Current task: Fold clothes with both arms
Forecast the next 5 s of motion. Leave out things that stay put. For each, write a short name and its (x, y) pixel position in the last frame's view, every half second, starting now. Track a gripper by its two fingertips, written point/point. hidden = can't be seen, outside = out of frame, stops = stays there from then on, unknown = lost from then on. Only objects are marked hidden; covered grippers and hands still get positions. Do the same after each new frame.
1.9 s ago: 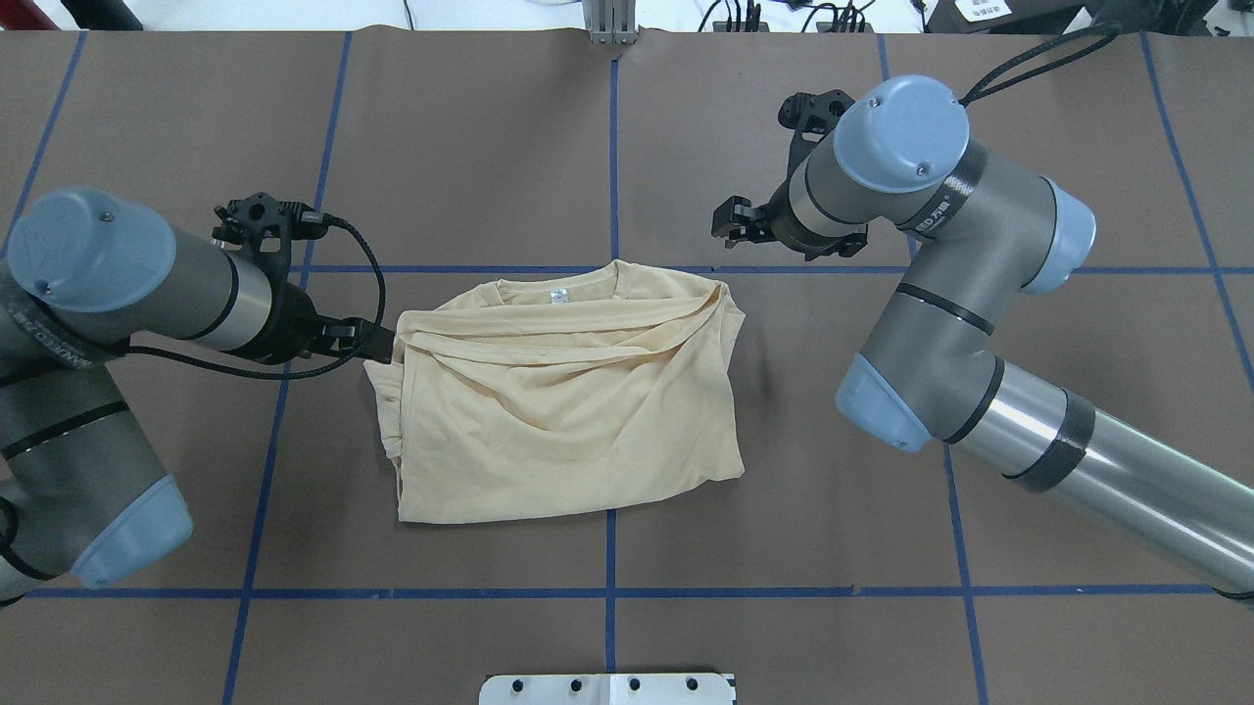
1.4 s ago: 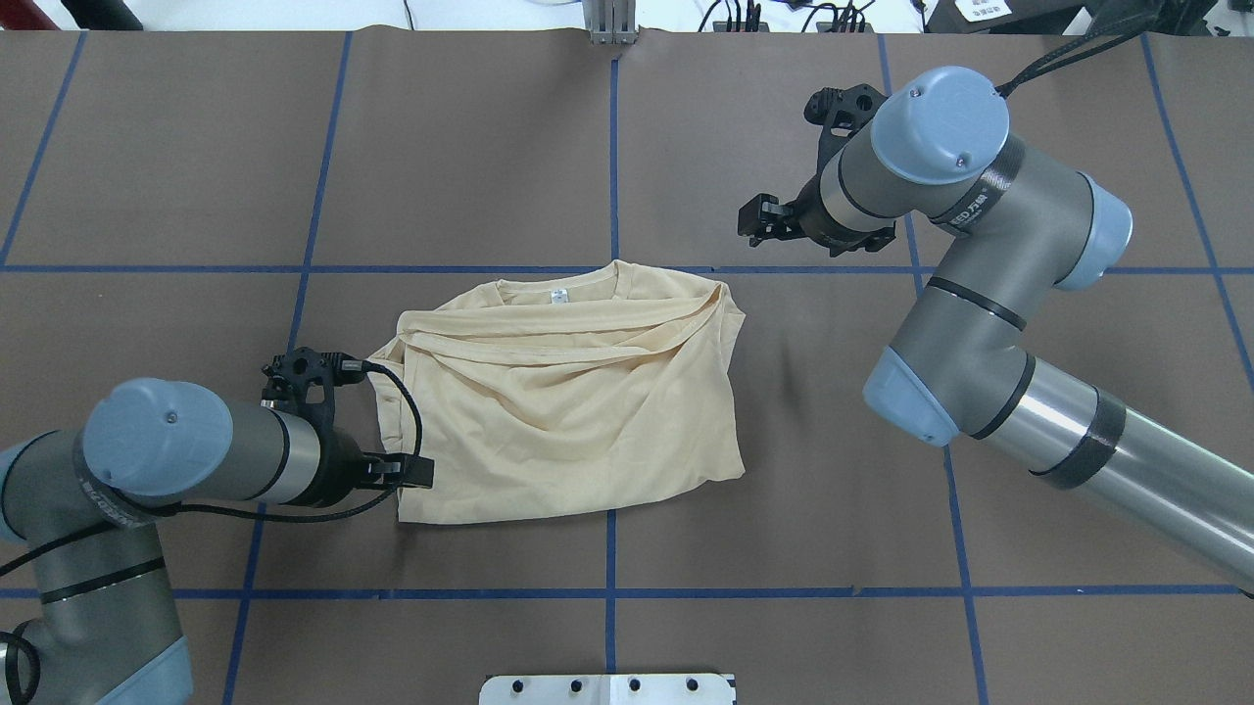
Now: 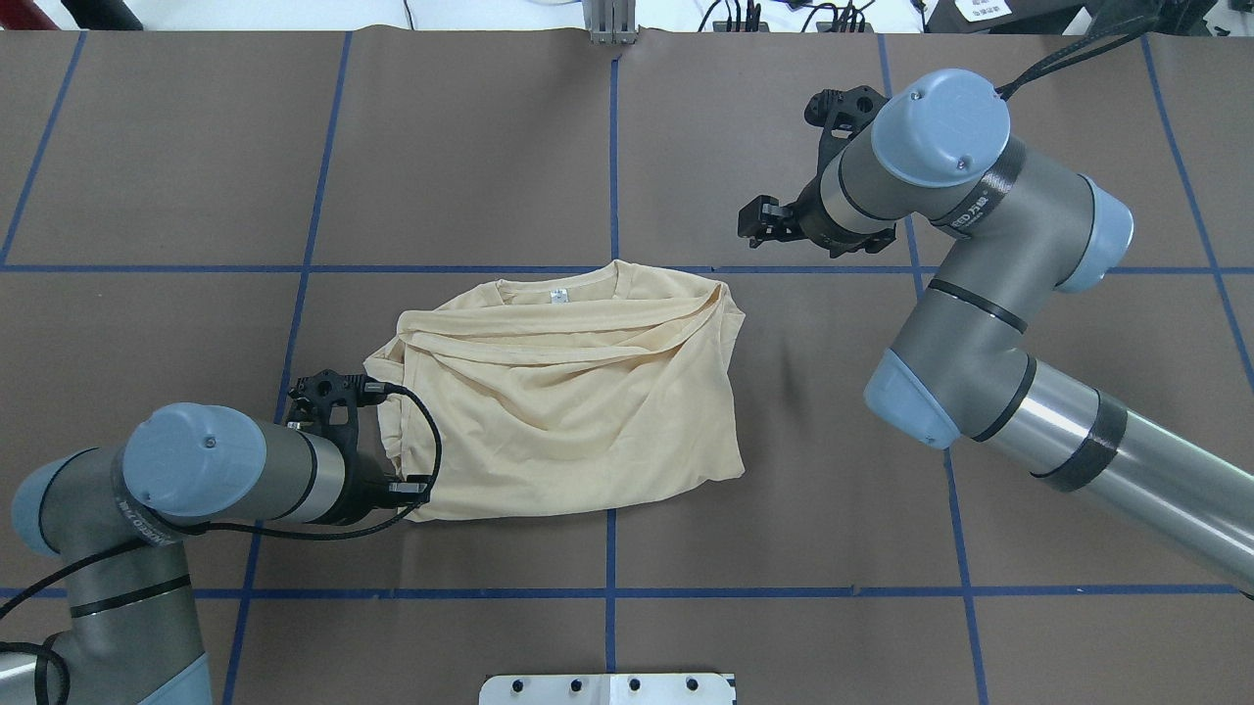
cream long-sleeve shirt: (562, 398) (550, 392) (519, 354) (487, 312) (454, 270) (448, 263) stops
robot's left gripper: (415, 497)/(416, 497) (359, 447)/(360, 447) (351, 289)/(352, 289) (370, 170)/(371, 170) (330, 105)/(337, 108) (268, 69)/(329, 97) (256, 88)/(320, 116) (270, 105)/(333, 129) stops
robot's right gripper: (754, 241)/(828, 250) (754, 243)/(826, 251) (751, 244)/(824, 253) (749, 244)/(822, 253) (746, 243)/(819, 252) (690, 242)/(762, 256) (584, 240)/(651, 261) (563, 262)/(606, 275) (556, 275)/(591, 285) (553, 285)/(586, 293) (563, 290)/(570, 292)

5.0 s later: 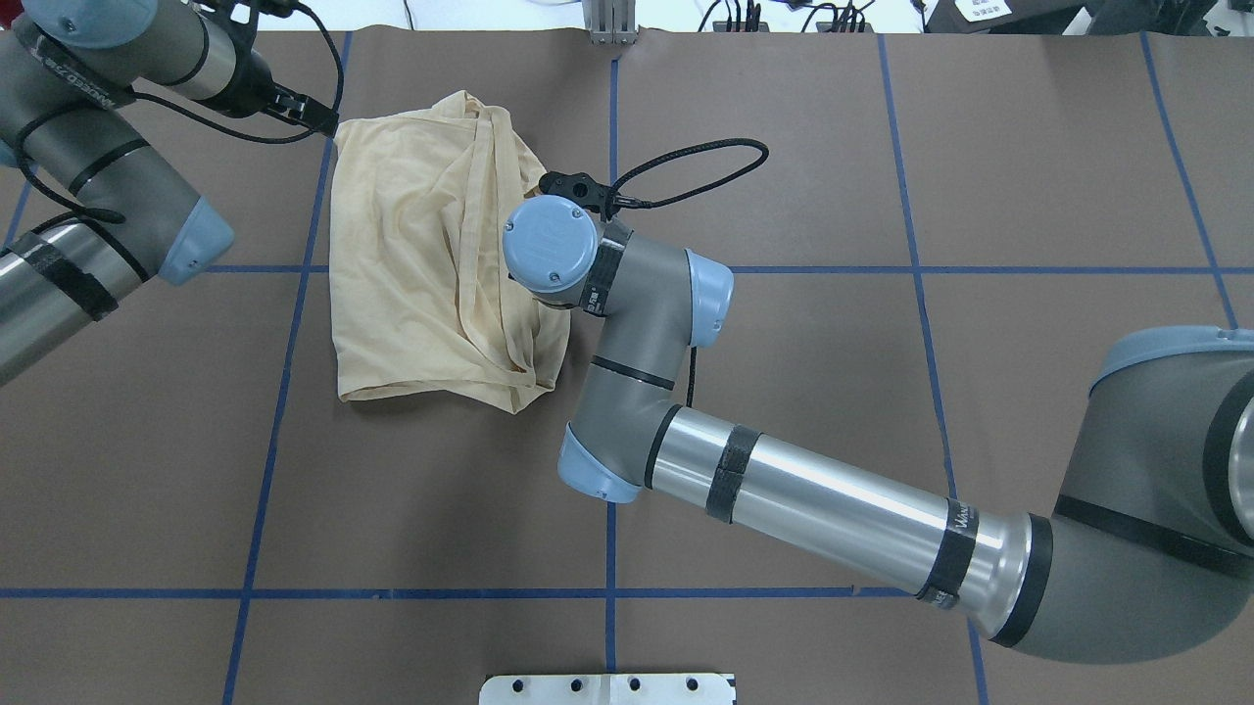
cream long-sleeve shirt: (443, 259) (463, 269) (539, 325) (558, 347) (562, 350) (564, 352) stops
robot's right gripper: (563, 290)/(570, 292) (583, 303)/(584, 303) (667, 375)/(668, 376) (694, 412)/(696, 412) (641, 386)/(687, 393) (557, 366)/(620, 377) (574, 386)/(600, 390) (582, 394)/(601, 397) (597, 398)/(597, 398) (661, 417)/(661, 417) (695, 408)/(695, 408)

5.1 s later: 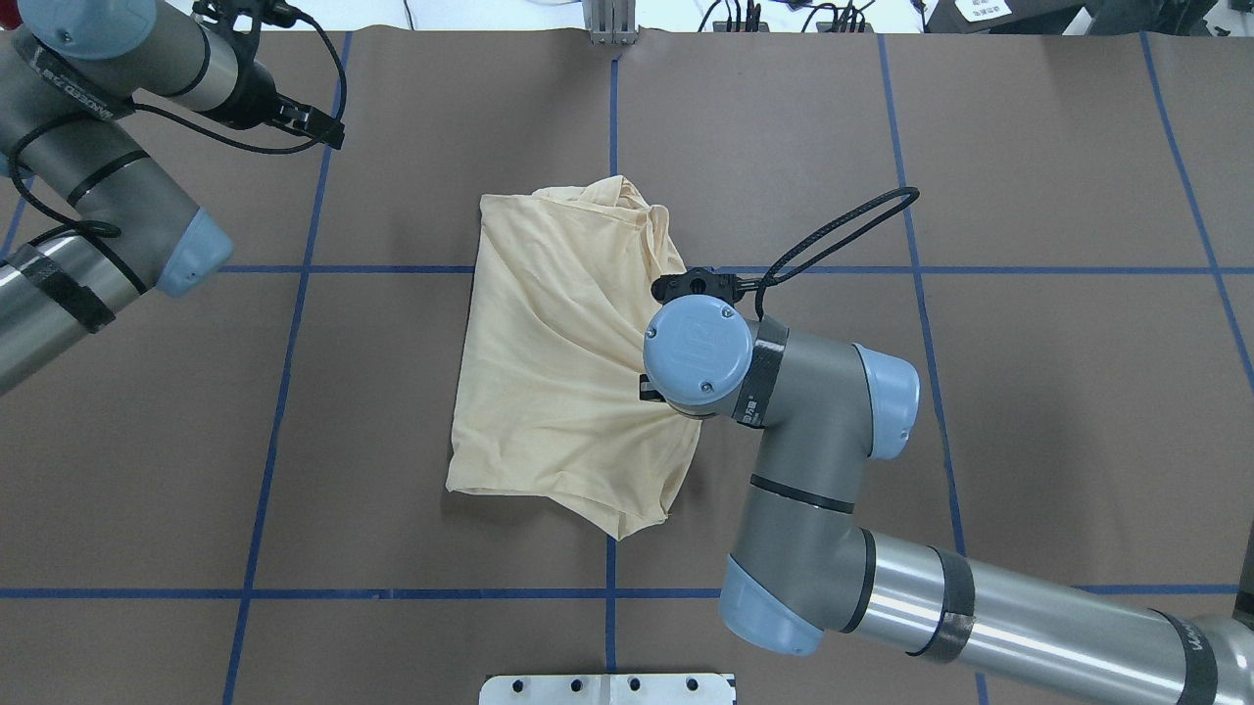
robot's left gripper: (277, 119)/(340, 142) (277, 119)/(340, 142) (282, 124)/(344, 145) (330, 236)/(392, 247) (395, 394)/(460, 391) (430, 466)/(492, 456) (452, 478)/(492, 471) (456, 479)/(489, 473) (471, 477)/(471, 477) stops
robot's right gripper: (699, 399)/(699, 399) (693, 377)/(710, 376) (662, 347)/(732, 349) (685, 357)/(761, 362) (705, 366)/(783, 371) (706, 366)/(784, 372) (706, 367)/(784, 373) (704, 369)/(783, 375) (699, 382)/(777, 389) (667, 394)/(737, 411) (655, 396)/(710, 412)

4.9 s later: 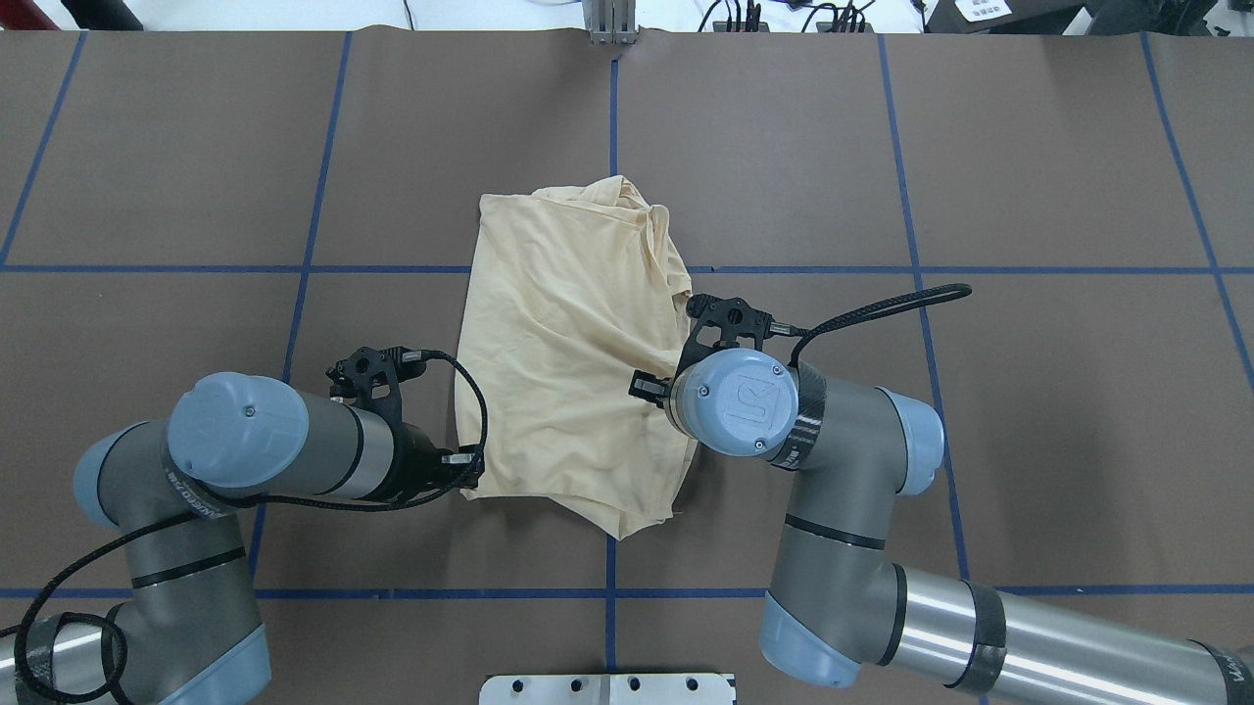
cream long-sleeve shirt: (574, 354) (574, 354) (574, 354) (574, 354) (576, 372) (577, 389) (574, 397) stops
robot's left gripper: (474, 478)/(474, 478) (473, 478)/(473, 478) (473, 478)/(473, 478) (474, 478)/(475, 478) (483, 488)/(483, 488) (486, 528)/(486, 528) stops
robot's right gripper: (653, 394)/(713, 411) (661, 400)/(701, 413) (669, 407)/(689, 414) (677, 413)/(681, 414) (684, 437)/(684, 437) (696, 491)/(696, 491) (700, 444)/(707, 445) (662, 428)/(718, 432) (654, 440)/(725, 444) (664, 449)/(717, 452) (671, 452)/(708, 454)

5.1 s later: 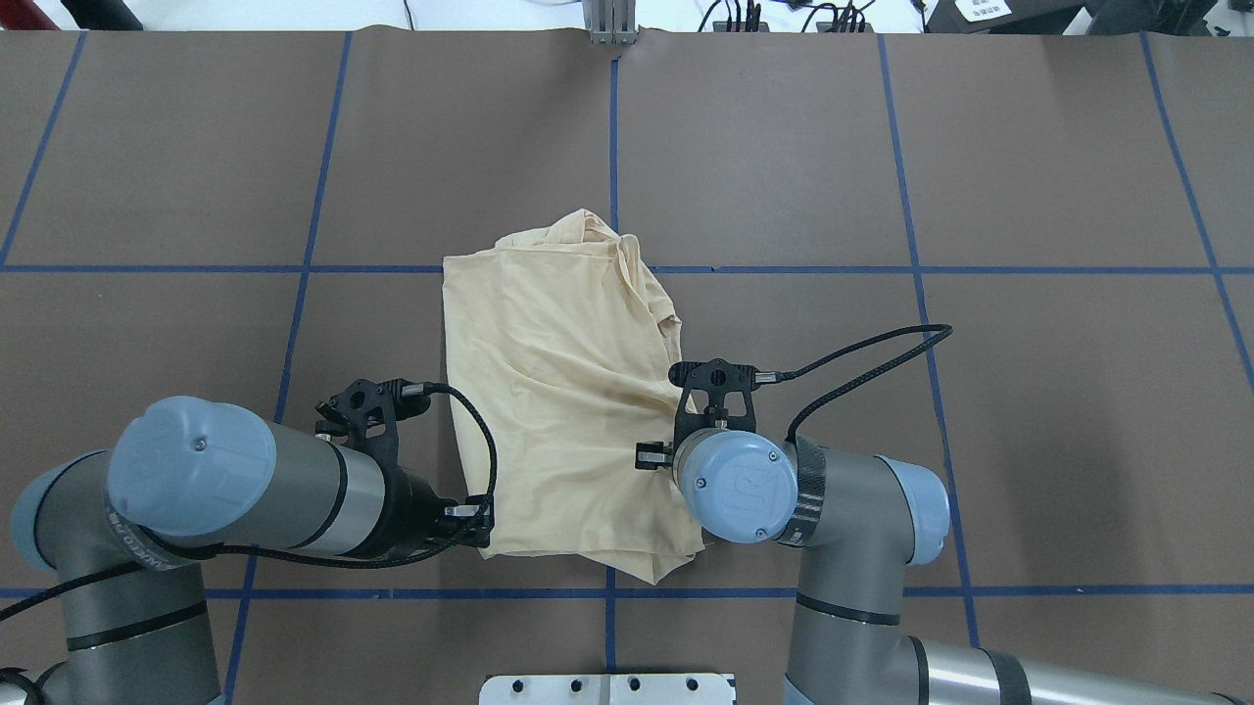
cream long-sleeve shirt: (572, 401) (576, 403) (582, 414) (599, 441) (611, 461) (615, 422) (613, 385) (616, 368) (618, 351) (619, 341) (619, 341)
robot's left gripper: (485, 534)/(485, 534) (485, 534)/(486, 534) (485, 535)/(485, 535) (487, 542)/(487, 542) (491, 555)/(492, 555) (489, 480)/(490, 480) (503, 388)/(503, 388) (507, 320)/(507, 320) (504, 291)/(504, 291) (476, 259)/(506, 259) (392, 239)/(460, 249)
robot's right gripper: (674, 452)/(704, 454) (685, 453)/(687, 453) (686, 463)/(688, 463) (702, 530)/(704, 530) (710, 527)/(712, 528) (727, 459)/(729, 459) (712, 399)/(714, 399) (717, 350)/(719, 350) (716, 325)/(719, 325) (682, 294)/(733, 302) (640, 300)/(716, 313)

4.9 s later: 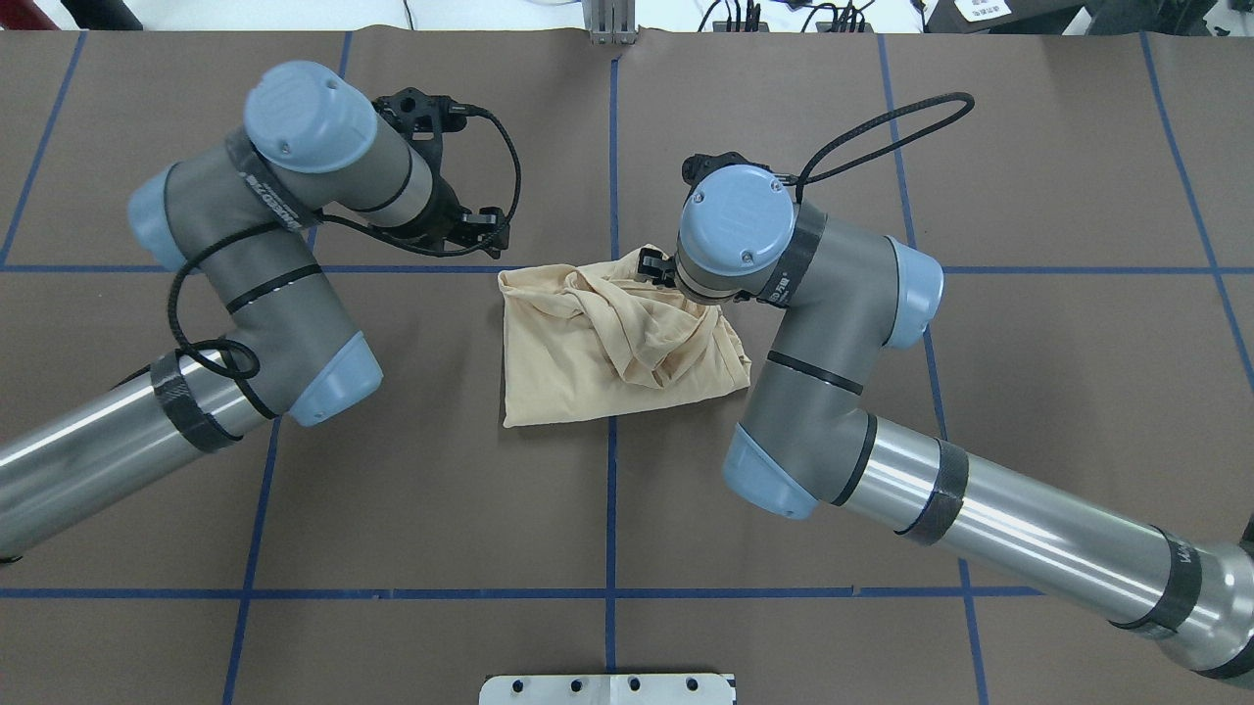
robot's left gripper: (407, 242)/(471, 249) (384, 239)/(452, 250) (381, 240)/(449, 251) (379, 242)/(447, 252) (377, 243)/(445, 253) (378, 243)/(445, 253) (377, 242)/(445, 252) (349, 239)/(418, 250) (229, 206)/(302, 232) (22, 151)/(98, 194) outside
robot's right gripper: (650, 285)/(724, 297) (615, 363)/(690, 374) (588, 385)/(654, 391) (621, 362)/(642, 362) (652, 311)/(654, 311) (658, 240)/(681, 237) (647, 212)/(713, 207) (696, 198)/(770, 194) (867, 200)/(945, 187) (1103, 237)/(1180, 215) outside

